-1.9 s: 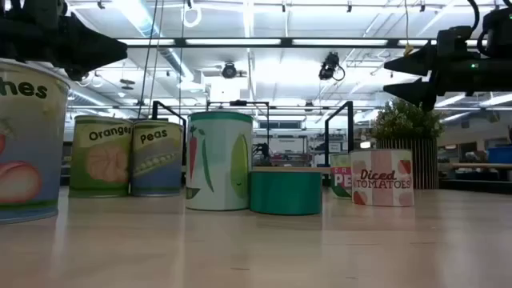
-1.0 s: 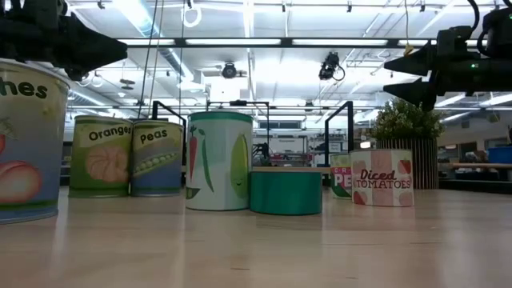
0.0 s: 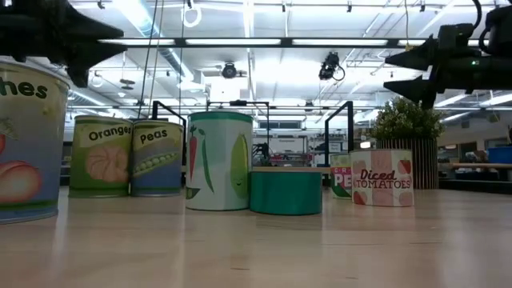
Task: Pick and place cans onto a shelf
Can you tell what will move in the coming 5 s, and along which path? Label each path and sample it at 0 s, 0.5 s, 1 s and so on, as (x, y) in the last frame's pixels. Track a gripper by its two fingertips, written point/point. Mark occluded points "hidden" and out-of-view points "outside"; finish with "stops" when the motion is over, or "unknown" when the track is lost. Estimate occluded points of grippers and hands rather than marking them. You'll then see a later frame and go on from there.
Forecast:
green oranges can: (101, 157) (101, 157) (101, 157) (101, 157) (102, 157) (109, 156) (116, 156) (119, 77) (190, 74) hidden hidden
robot's left gripper: (127, 47)/(123, 33) (130, 57)/(121, 42) (113, 85)/(99, 71) (70, 142)/(38, 137) (95, 151)/(76, 148) (117, 137)/(101, 132) (118, 149)/(103, 148) (127, 81)/(111, 65) (191, 80)/(185, 67) (219, 123)/(218, 120) (212, 139)/(210, 137)
robot's right gripper: (384, 60)/(383, 84) (386, 49)/(382, 81) (389, 41)/(382, 72) (390, 28)/(378, 57) (379, 32)/(369, 59) stops

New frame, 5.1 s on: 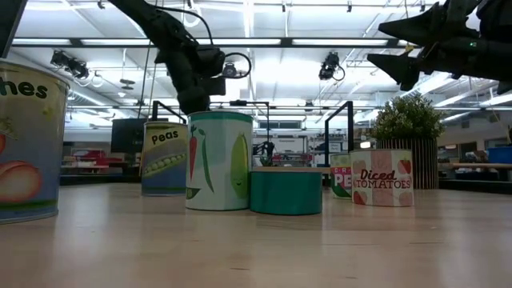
robot's left gripper: (212, 139)/(210, 137) (210, 139)/(210, 140) (219, 135)/(218, 138) (218, 136)/(218, 138) (218, 136)/(220, 137) (219, 137)/(216, 138) (223, 134)/(221, 136) (224, 120)/(223, 119) (236, 101)/(238, 98) (240, 99)/(243, 96) (250, 108)/(249, 115)

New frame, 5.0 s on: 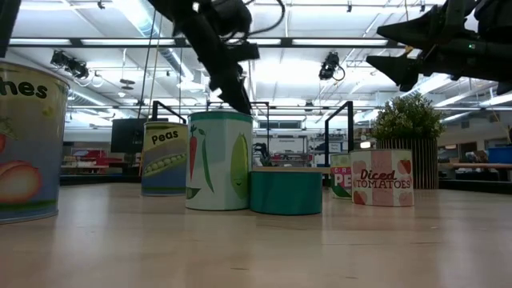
robot's left gripper: (251, 109)/(250, 117) (243, 114)/(240, 132) (237, 124)/(233, 143) (225, 126)/(222, 145) (220, 129)/(216, 146) (219, 130)/(213, 147) (224, 119)/(217, 136) (199, 106)/(184, 101) (143, 108)/(128, 93) (135, 124)/(116, 119) (129, 143)/(113, 140)
robot's right gripper: (375, 33)/(365, 60) (376, 28)/(366, 56) (376, 27)/(366, 56) (376, 28)/(365, 56) (376, 28)/(365, 56) (376, 27)/(365, 56) (375, 30)/(365, 58) (370, 40)/(362, 67) (366, 46)/(359, 74) (328, 54)/(325, 76) (239, 78)/(246, 90)

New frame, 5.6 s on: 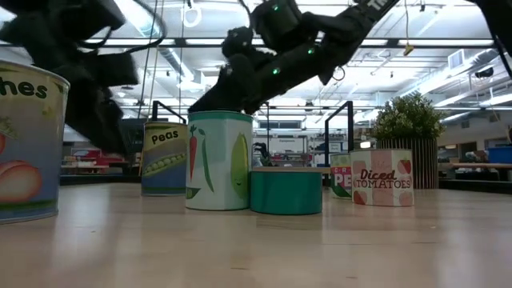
blue and yellow peas can: (166, 158) (167, 158) (168, 157) (170, 147) (178, 133) (186, 120) (188, 123) (187, 137) (186, 142) stops
robot's left gripper: (126, 157)/(113, 155) (142, 154)/(136, 154) (145, 151)/(144, 155) (147, 136)/(143, 133) (138, 132)/(132, 128) (140, 129)/(137, 124) (141, 129)/(138, 123) (140, 130)/(136, 123) (140, 130)/(135, 123) stops
robot's right gripper: (190, 113)/(199, 120) (184, 144)/(192, 148) (162, 145)/(171, 148) (168, 126)/(178, 131) (173, 94)/(185, 99) (181, 102)/(191, 107) (175, 123)/(186, 126) (177, 135)/(190, 137) (178, 137)/(193, 139) (180, 139)/(198, 140) (182, 139)/(199, 142)

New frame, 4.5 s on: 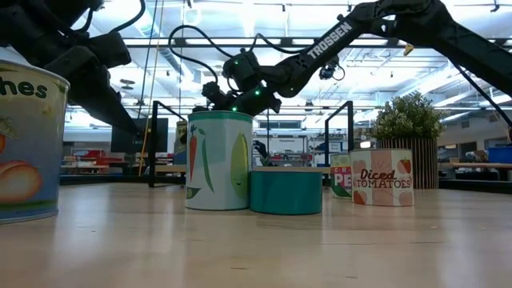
peaches can: (8, 142) (8, 142) (8, 142) (8, 142) (8, 142) (8, 142) (8, 142) (8, 142) (17, 142) (28, 143) (39, 143)
robot's left gripper: (138, 132)/(133, 125) (138, 132)/(133, 125) (138, 121)/(114, 95) (128, 121)/(106, 99) (127, 124)/(112, 100) (130, 94)/(101, 60) (65, 51)/outside outside outside outside (1, 142)/outside
robot's right gripper: (180, 139)/(198, 140) (182, 139)/(199, 142) (194, 125)/(205, 130) (203, 94)/(211, 105) (247, 82)/(250, 91) (286, 99)/(285, 99) (255, 74)/(255, 78) (218, 40)/(216, 57) (211, 55)/(208, 63) (214, 61)/(210, 65) (219, 66)/(214, 71)

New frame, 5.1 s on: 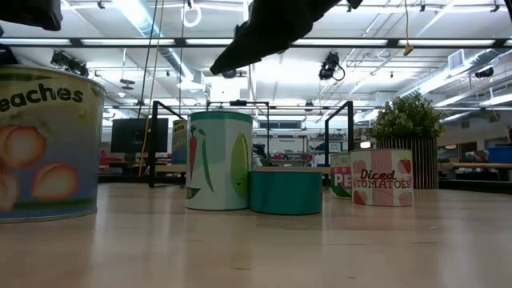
carrots can: hidden hidden hidden (137, 127) (196, 113) (212, 99) (222, 88) (225, 89) (225, 87) (226, 74) (226, 58)
robot's left gripper: (7, 141)/outside outside (55, 127)/(8, 129) (158, 127)/(136, 130) (211, 115)/(198, 114) (225, 99)/(213, 98) (236, 89)/(225, 89) (236, 87)/(226, 88) (212, 63)/(207, 64) (196, 67)/(193, 69) (213, 65)/(212, 64)
robot's right gripper: (219, 62)/(213, 70) (216, 53)/(211, 68) (234, 56)/(228, 68) (255, 78)/(251, 88) (235, 92)/(237, 101) (227, 102)/(234, 113) (224, 104)/(229, 111) (225, 105)/(230, 112) (225, 102)/(229, 108) (221, 76)/(224, 85) (219, 67)/(223, 77)

